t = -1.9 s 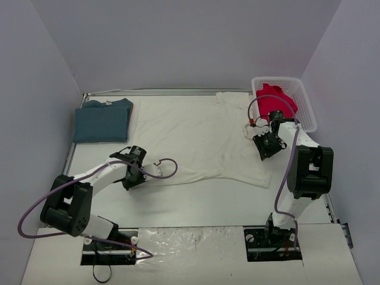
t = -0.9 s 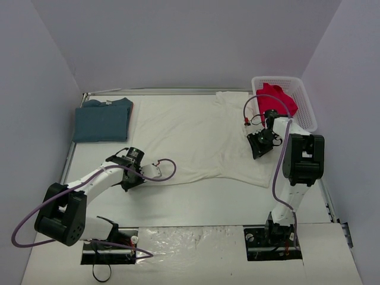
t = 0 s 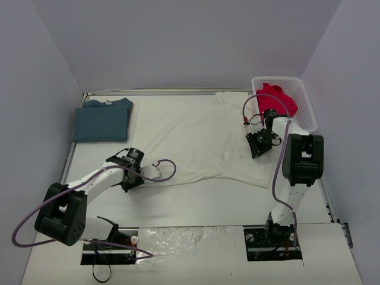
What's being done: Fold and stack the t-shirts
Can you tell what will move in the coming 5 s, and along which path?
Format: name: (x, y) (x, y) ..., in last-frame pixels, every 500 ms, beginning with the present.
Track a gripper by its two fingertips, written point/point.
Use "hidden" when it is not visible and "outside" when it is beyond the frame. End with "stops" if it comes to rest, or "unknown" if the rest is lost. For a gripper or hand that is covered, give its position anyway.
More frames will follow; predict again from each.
robot's left gripper: (128, 187)/(128, 187) (128, 188)/(128, 188) (128, 188)/(128, 188) (127, 179)/(127, 179) (127, 182)/(127, 182) (128, 183)/(130, 190) (128, 184)/(130, 190) (130, 184)/(130, 184) (129, 182)/(129, 182) (108, 135)/(108, 135) (105, 135)/(105, 135)
robot's right gripper: (253, 157)/(256, 156) (250, 157)/(252, 155) (251, 156)/(251, 156) (256, 146)/(256, 146) (256, 150)/(256, 150) (255, 151)/(255, 151) (255, 151)/(255, 151) (255, 152)/(255, 152) (255, 152)/(255, 152) (267, 129)/(267, 129) (278, 117)/(278, 117)

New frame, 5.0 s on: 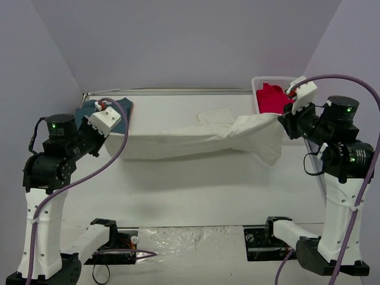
white t-shirt: (204, 139) (200, 147) (197, 110) (199, 125) (197, 150) (197, 159) (196, 167) (196, 161) (195, 156) (196, 150) (196, 150)
robot's left gripper: (105, 135)/(105, 135) (124, 134)/(124, 134) (124, 73)/(124, 73) (107, 131)/(107, 131) (122, 171)/(125, 179) (135, 160)/(135, 160) (146, 150)/(146, 150) (143, 142)/(143, 142) (147, 129)/(147, 129) (147, 118)/(147, 118) (128, 108)/(133, 112)
robot's right gripper: (278, 117)/(278, 117) (256, 109)/(256, 109) (266, 59)/(266, 59) (284, 111)/(284, 111) (261, 168)/(274, 153) (246, 143)/(246, 143) (236, 137)/(236, 137) (238, 128)/(238, 128) (239, 119)/(239, 119) (237, 113)/(237, 113) (230, 110)/(234, 107)

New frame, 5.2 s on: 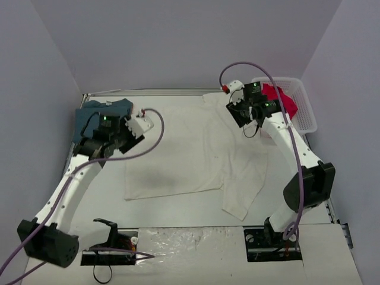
white t-shirt: (196, 150) (196, 150) (196, 150) (197, 149) (199, 147) (198, 146) (199, 145) (199, 142) stops
robot's left gripper: (126, 133)/(132, 141) (124, 181)/(128, 189) (125, 187)/(128, 200) (130, 190)/(130, 190) (123, 166)/(123, 166) (118, 152)/(119, 152) stops
robot's right gripper: (238, 121)/(244, 116) (247, 156)/(254, 151) (250, 154)/(258, 149) (249, 155)/(258, 150) (246, 170)/(248, 168) (243, 190)/(244, 187) (242, 192)/(243, 192) (253, 184)/(254, 184) (245, 166)/(245, 165) (241, 185)/(242, 181) (239, 201)/(240, 196)

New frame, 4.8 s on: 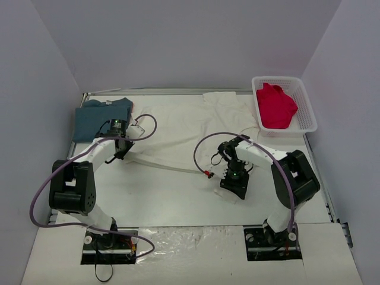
white t-shirt: (199, 140) (199, 140) (199, 140) (199, 140) (199, 139) (197, 143) (194, 150) (196, 148) (198, 142) stops
robot's left gripper: (119, 155)/(119, 155) (119, 155)/(119, 155) (119, 156)/(119, 156) (119, 156)/(119, 156) (122, 156)/(122, 156) (125, 171)/(125, 172) (123, 188)/(123, 188) (120, 187)/(120, 187) (122, 170)/(122, 170) (124, 169)/(124, 169) (123, 164)/(125, 166)
robot's right gripper: (242, 199)/(243, 195) (235, 202)/(236, 197) (235, 204)/(236, 198) (237, 200)/(237, 200) (238, 187)/(238, 187) (249, 189)/(249, 189) (256, 190)/(256, 190) (269, 174)/(269, 174) (264, 149)/(264, 149) (251, 139)/(251, 139) (242, 140)/(244, 138)

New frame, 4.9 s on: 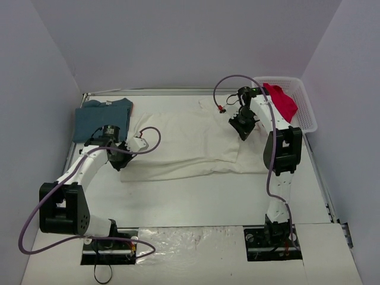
robot's left gripper: (124, 166)/(124, 166) (120, 158)/(126, 166) (117, 156)/(125, 163) (116, 160)/(124, 167) (116, 160)/(124, 167) (116, 162)/(124, 169) (116, 163)/(124, 170) (115, 162)/(123, 170) (117, 175)/(122, 183) (120, 179)/(125, 189) (125, 179)/(125, 179)
robot's right gripper: (244, 140)/(244, 140) (241, 140)/(245, 136) (237, 159)/(240, 155) (233, 162)/(236, 158) (234, 161)/(235, 161) (231, 147)/(231, 147) (219, 140)/(219, 140) (222, 141)/(225, 136) (248, 149)/(255, 142) (257, 163)/(266, 155) (266, 170)/(275, 163)

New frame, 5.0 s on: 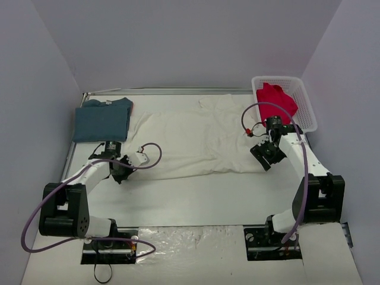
white t-shirt: (198, 141) (198, 141) (199, 141) (200, 148) (200, 156) (200, 165) (198, 170) stops
robot's left gripper: (125, 179)/(125, 179) (125, 179)/(125, 179) (124, 179)/(124, 179) (119, 180)/(119, 180) (115, 184)/(115, 184) (114, 194)/(114, 194) (112, 191)/(115, 202) (114, 167)/(120, 174) (123, 150)/(127, 150) (119, 148)/(122, 148) (122, 147)/(125, 146)
robot's right gripper: (266, 170)/(275, 163) (260, 175)/(267, 170) (266, 170)/(266, 170) (274, 169)/(274, 169) (278, 175)/(278, 175) (281, 184)/(281, 184) (278, 190)/(286, 182) (269, 145)/(278, 138) (237, 120)/(244, 115) (232, 119)/(239, 114) (231, 123)/(238, 118)

